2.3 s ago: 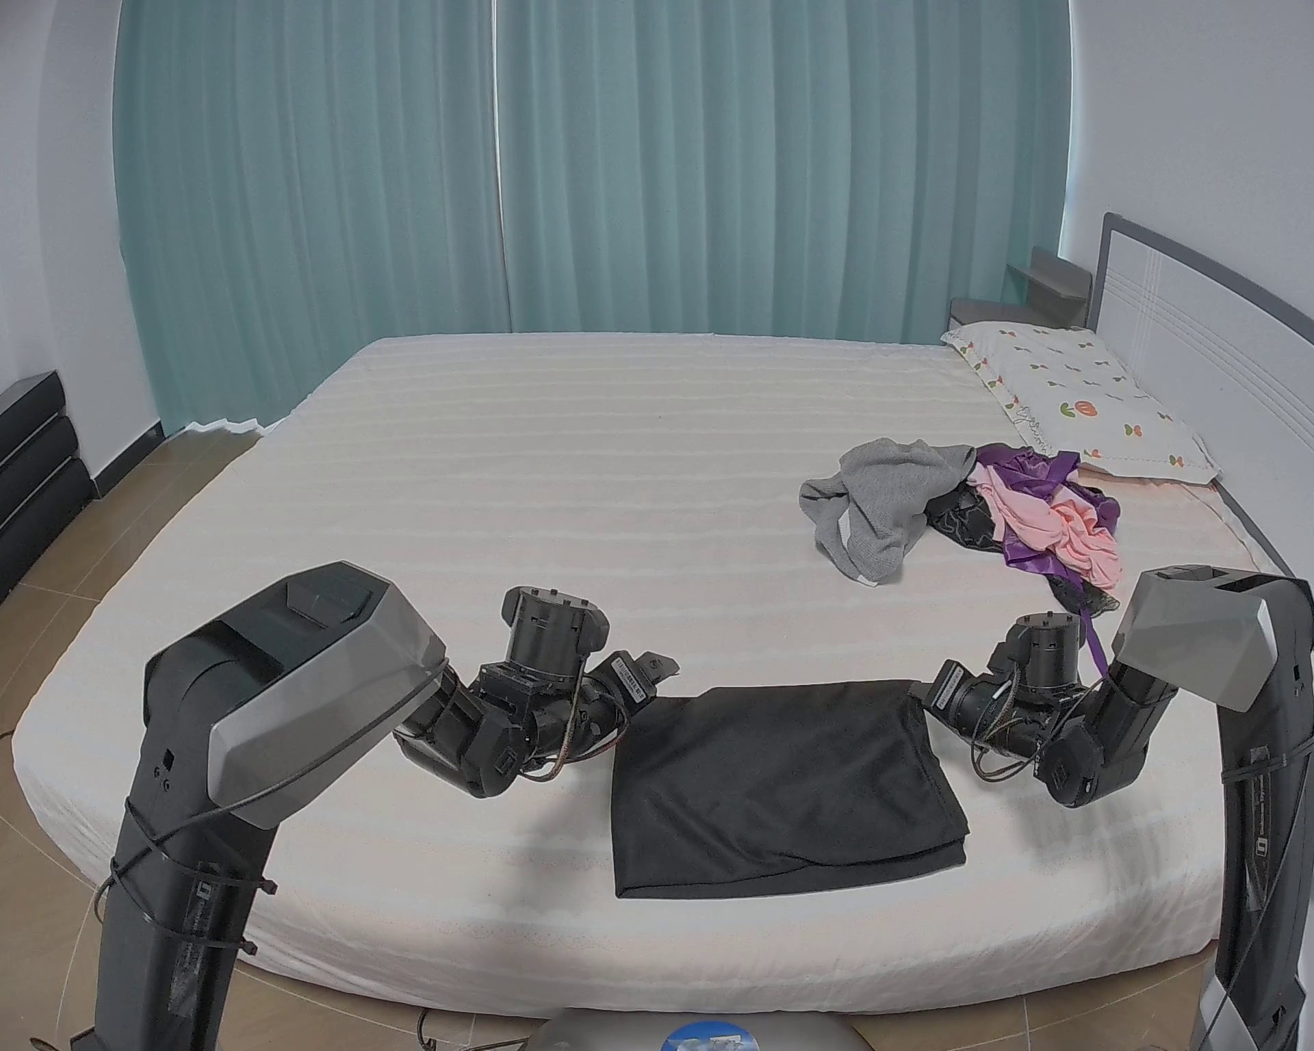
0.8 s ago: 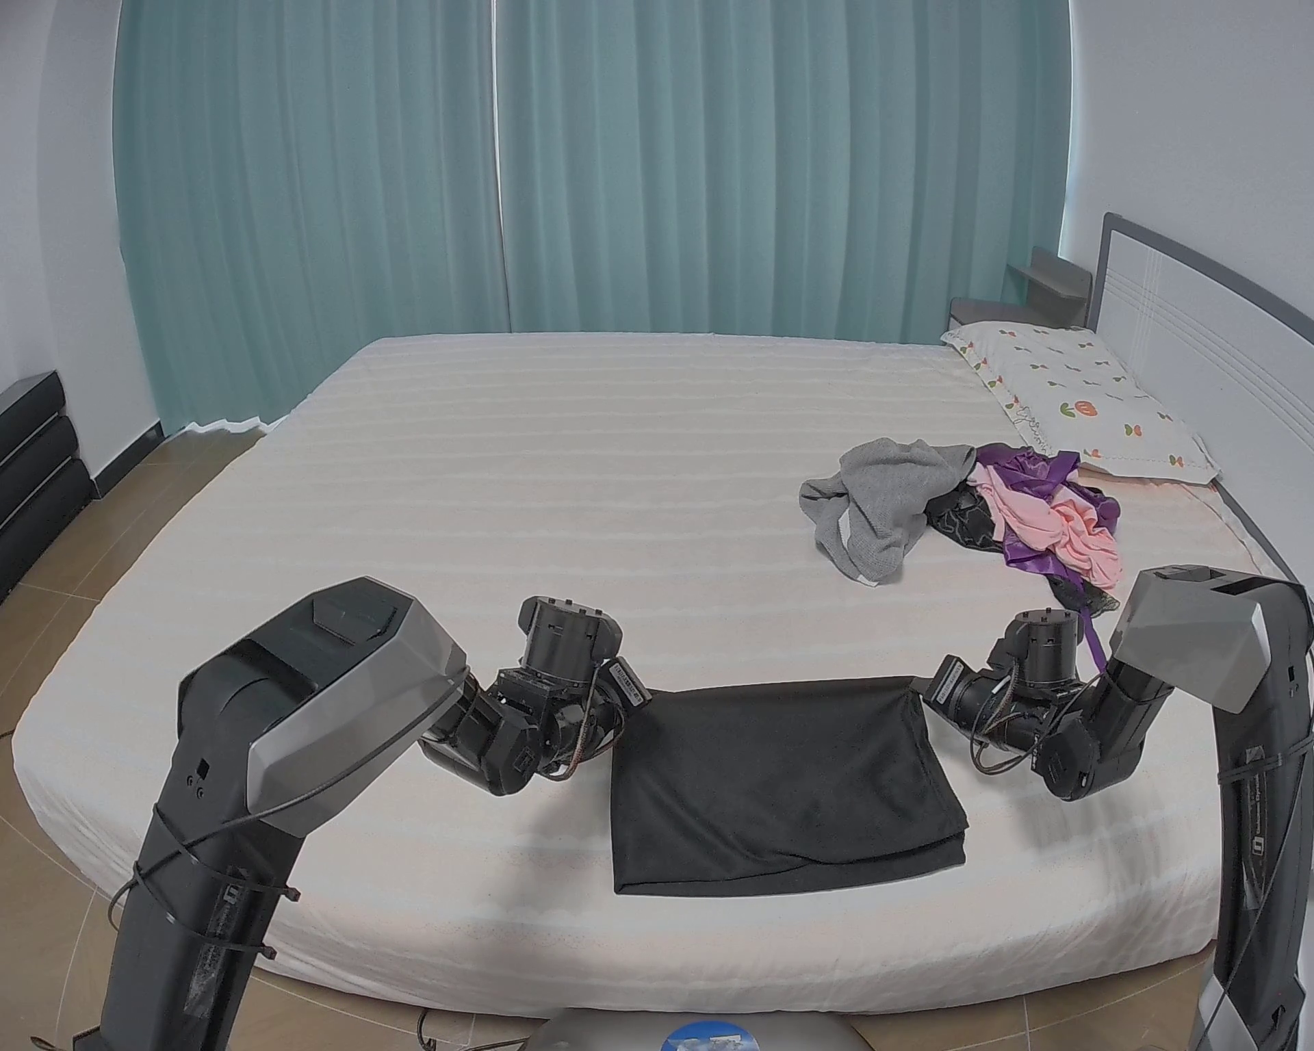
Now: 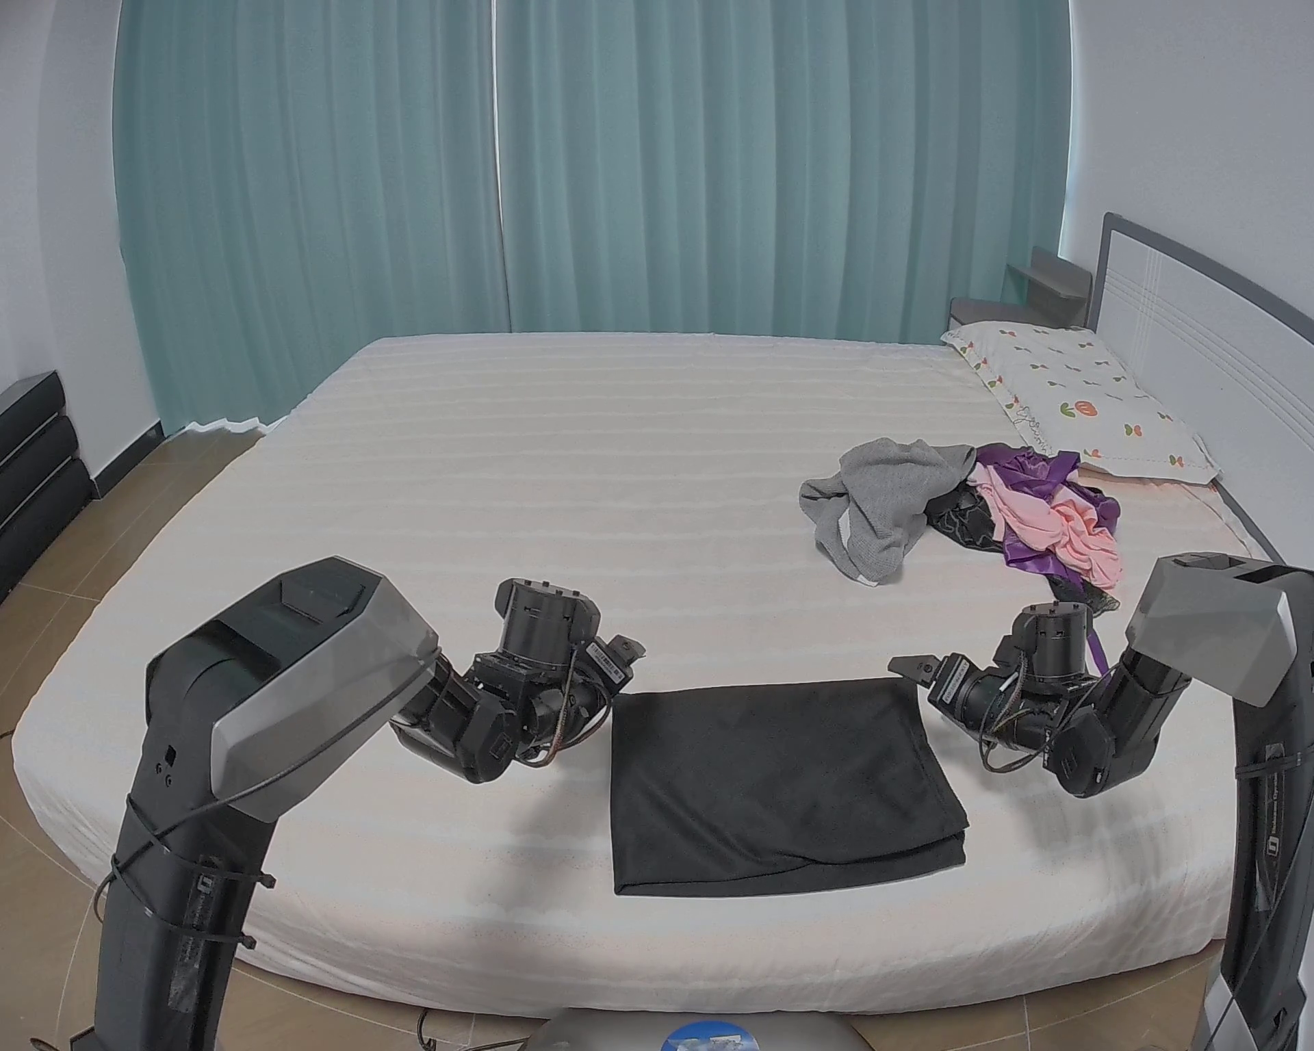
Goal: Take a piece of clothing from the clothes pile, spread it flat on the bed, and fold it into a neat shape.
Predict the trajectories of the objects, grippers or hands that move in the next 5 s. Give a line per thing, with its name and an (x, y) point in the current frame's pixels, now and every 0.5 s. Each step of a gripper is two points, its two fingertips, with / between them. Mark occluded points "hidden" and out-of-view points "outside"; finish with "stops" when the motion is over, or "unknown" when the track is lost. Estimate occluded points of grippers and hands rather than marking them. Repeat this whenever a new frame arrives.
black folded garment: (778, 786) (778, 786) (778, 786) (780, 787) (782, 788) (782, 788) (782, 788) (782, 788) (782, 788) (782, 788) (776, 755)
robot's left gripper: (573, 714)/(634, 653) (546, 706)/(599, 638) stops
robot's right gripper: (893, 668)/(945, 711) (907, 756)/(956, 792) (924, 802)/(953, 812) (953, 815)/(956, 817) (927, 790)/(975, 804) (895, 661)/(943, 699) (880, 658)/(918, 691) (908, 674)/(911, 677) (910, 671)/(916, 677) (899, 656)/(941, 700) (902, 652)/(943, 699)

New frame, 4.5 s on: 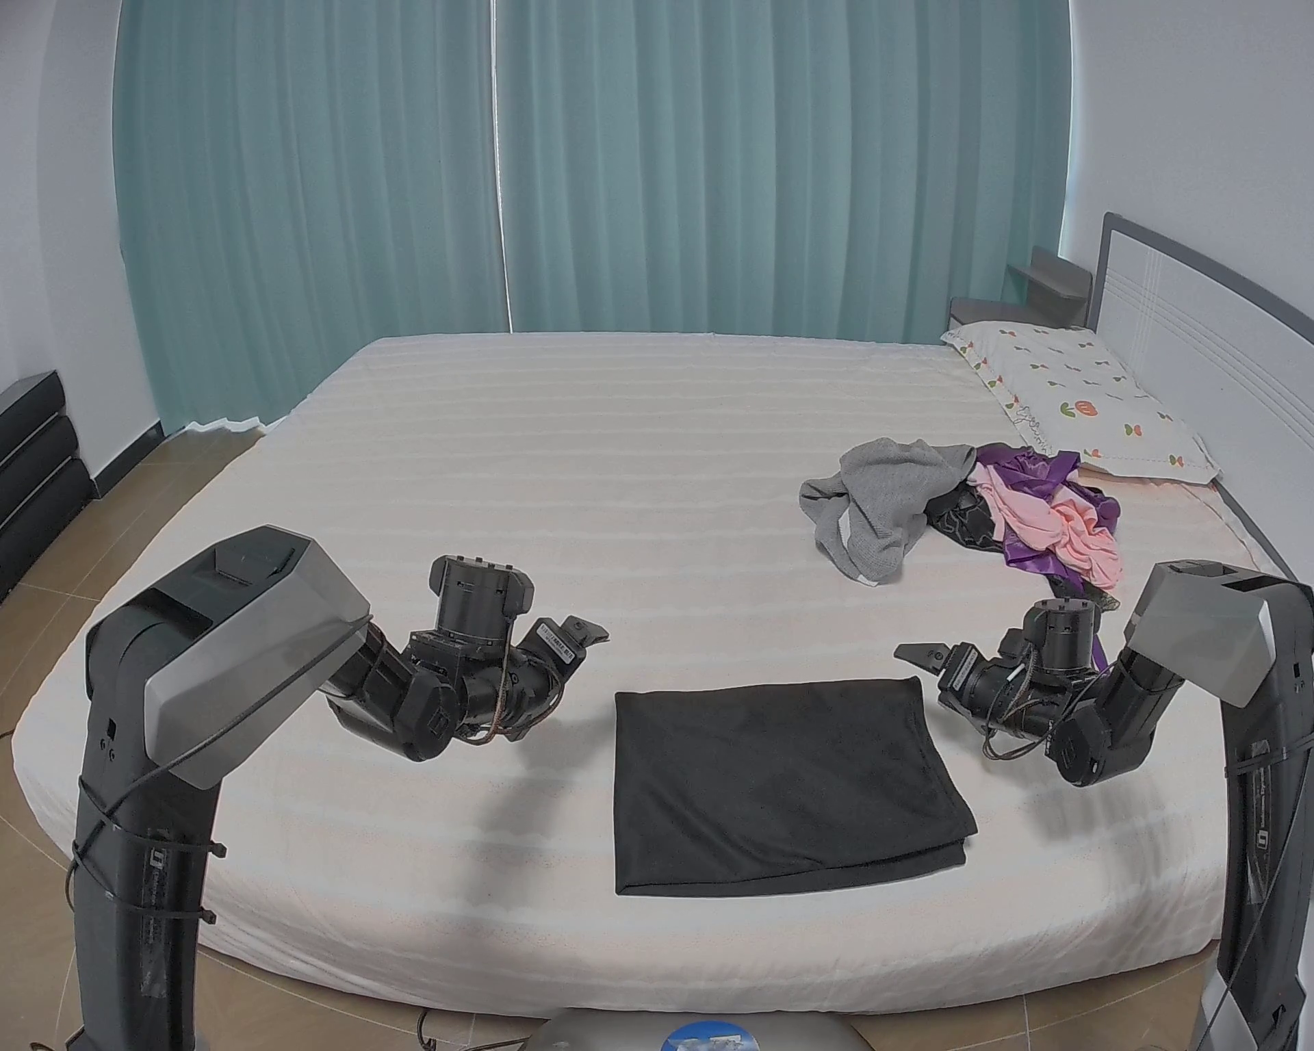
black folded garment: (782, 788) (776, 755) (749, 755) (733, 766) (733, 766) (733, 766) (733, 766) (733, 766) (732, 765) (740, 764) (753, 764)
robot's left gripper: (548, 707)/(602, 639) (549, 703)/(602, 634) (544, 703)/(598, 634) (542, 735)/(610, 681) (562, 749)/(636, 709) (565, 754)/(641, 716) (579, 750)/(622, 728) (596, 745)/(601, 742) (594, 736)/(599, 734) stops

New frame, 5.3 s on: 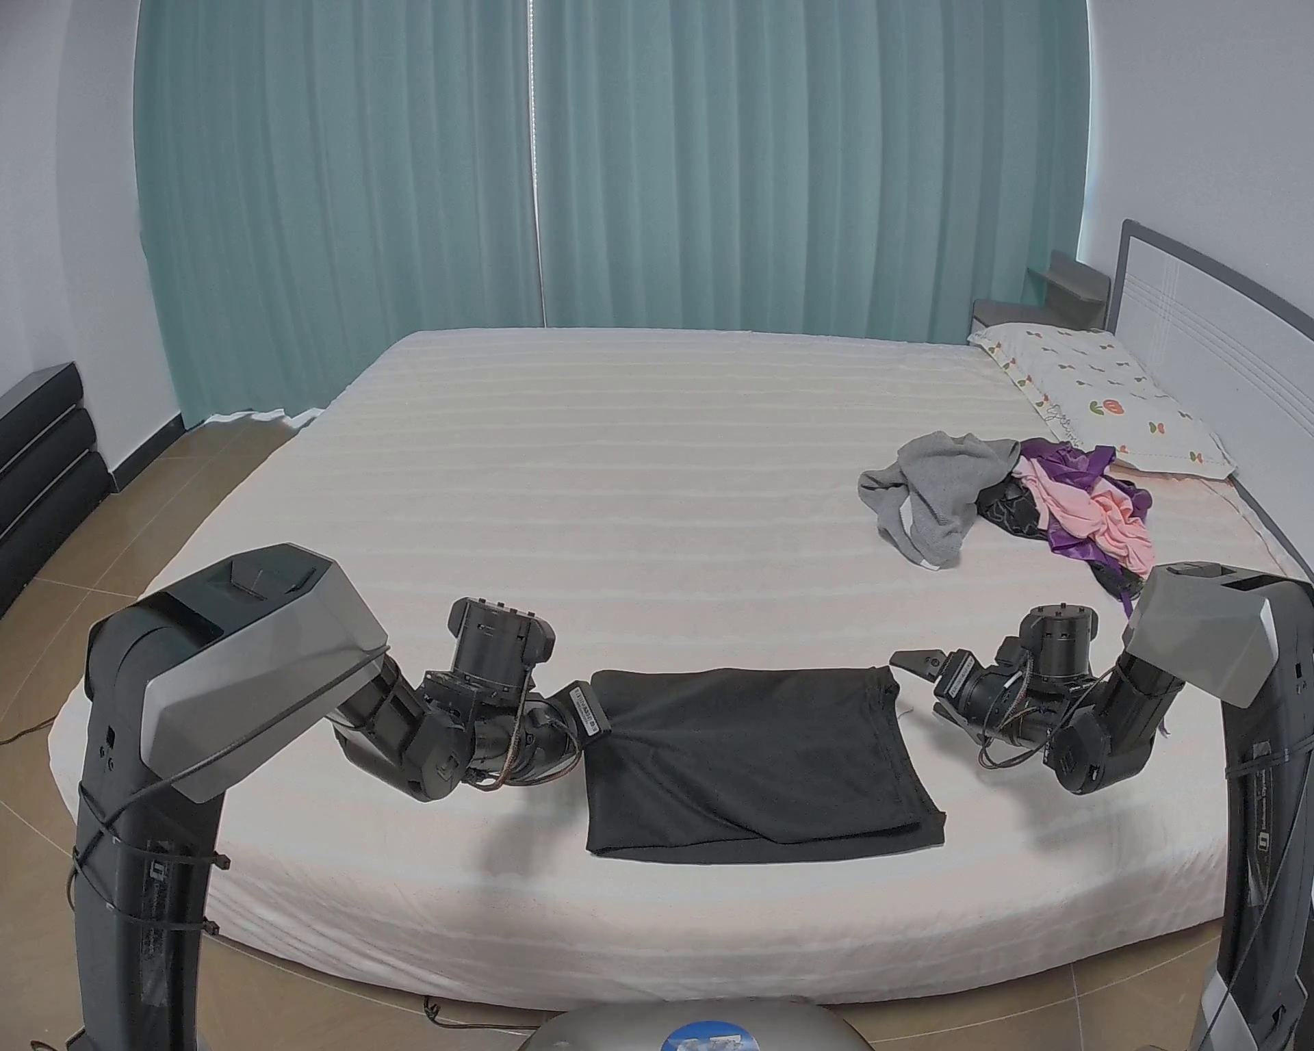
robot's left gripper: (591, 733)/(596, 730) (591, 733)/(595, 730) (591, 733)/(595, 730) (589, 742)/(601, 735) (561, 744)/(629, 691) (556, 731)/(619, 673) stops
robot's right gripper: (894, 663)/(936, 709) (893, 663)/(935, 709) (893, 663)/(935, 709) (893, 662)/(935, 708) (870, 639)/(914, 685) (847, 635)/(892, 678) (842, 648)/(887, 690) (868, 674)/(871, 676) (892, 661)/(894, 664) (898, 664)/(900, 666) (881, 646)/(922, 688)

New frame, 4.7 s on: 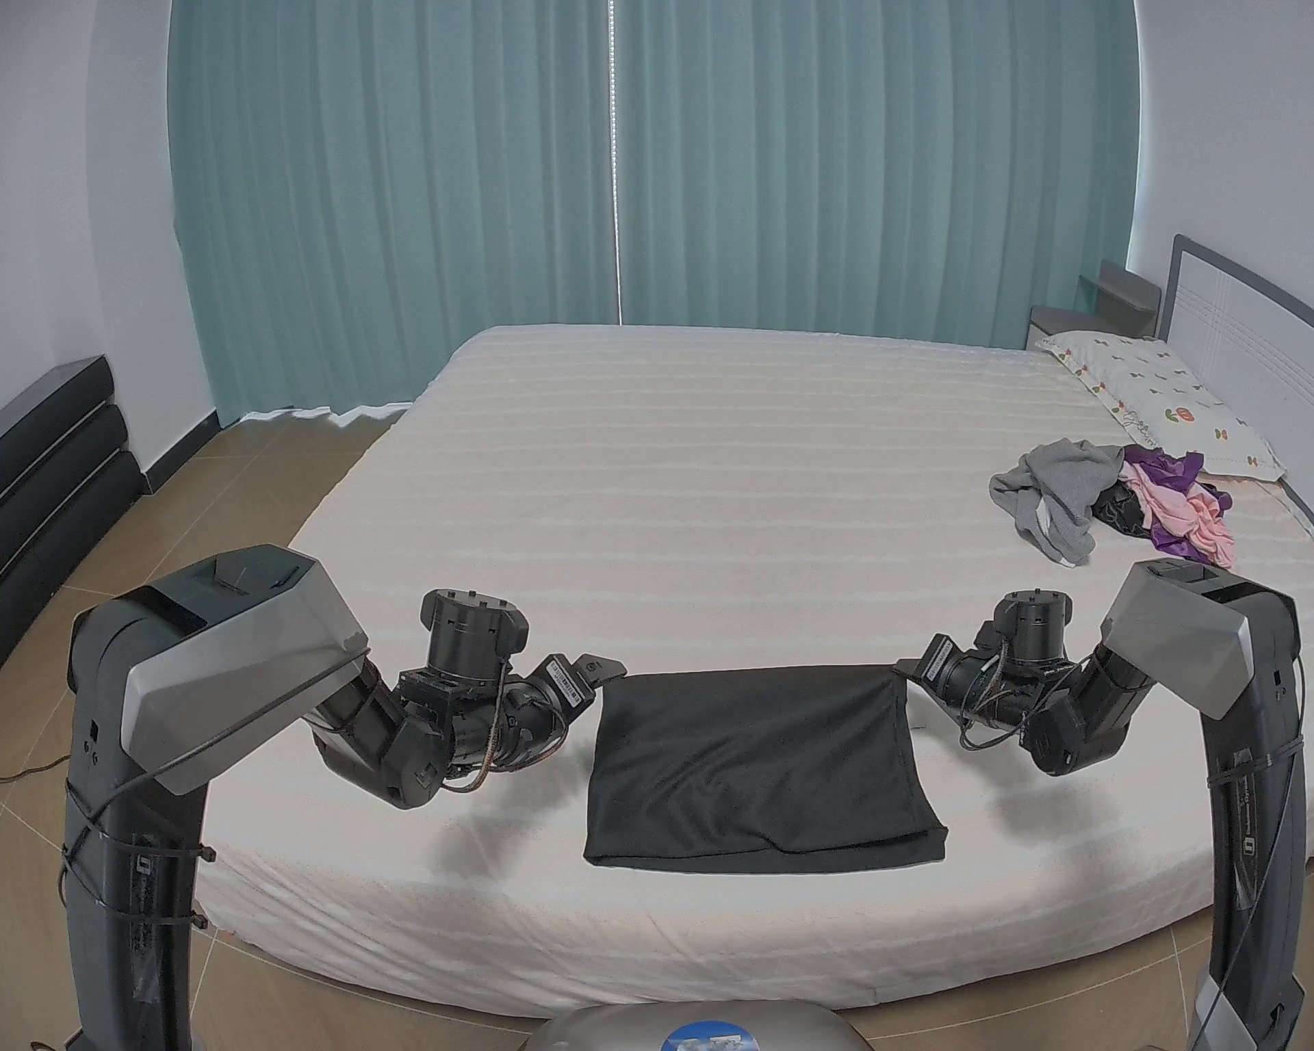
black folded garment: (758, 770) (758, 772) (755, 759) (753, 746) stops
robot's right gripper: (900, 669)/(903, 672) (882, 659)/(926, 704) (883, 733)/(931, 759) (880, 755)/(931, 772) (874, 774)/(915, 784) (906, 785)/(909, 786) (921, 793)/(924, 793) (922, 797)/(935, 797) (894, 698)/(943, 723) (864, 630)/(908, 674) (877, 648)/(883, 653)

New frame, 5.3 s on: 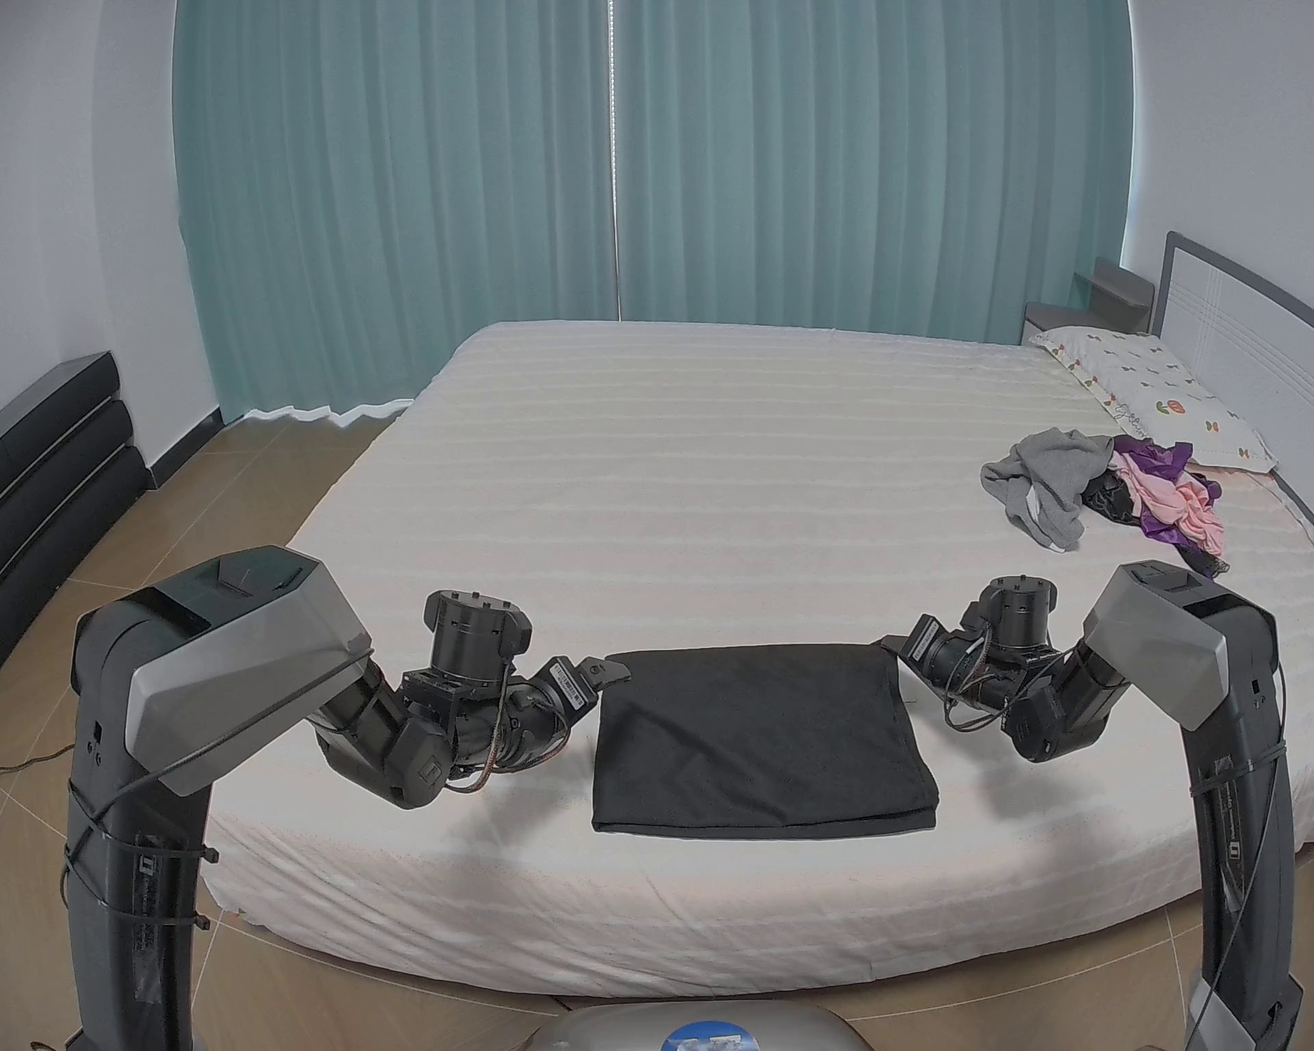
robot's left gripper: (559, 733)/(623, 676) (560, 733)/(624, 676) (557, 732)/(620, 675) (489, 692)/(554, 628) (316, 593)/(396, 525) (122, 634)/(192, 569) (6, 724)/(63, 701) outside/(10, 781) outside/(15, 833) outside/(81, 868) (53, 860)/(148, 919)
robot's right gripper: (890, 645)/(892, 647) (896, 638)/(899, 640) (895, 611)/(937, 656) (966, 589)/(1014, 635) (1094, 537)/(1144, 582) (1195, 644)/(1238, 662) (1198, 859)/(1254, 806) (1219, 934)/(1286, 847) (1240, 892)/outside (1244, 878)/outside (1234, 887)/(1303, 838)

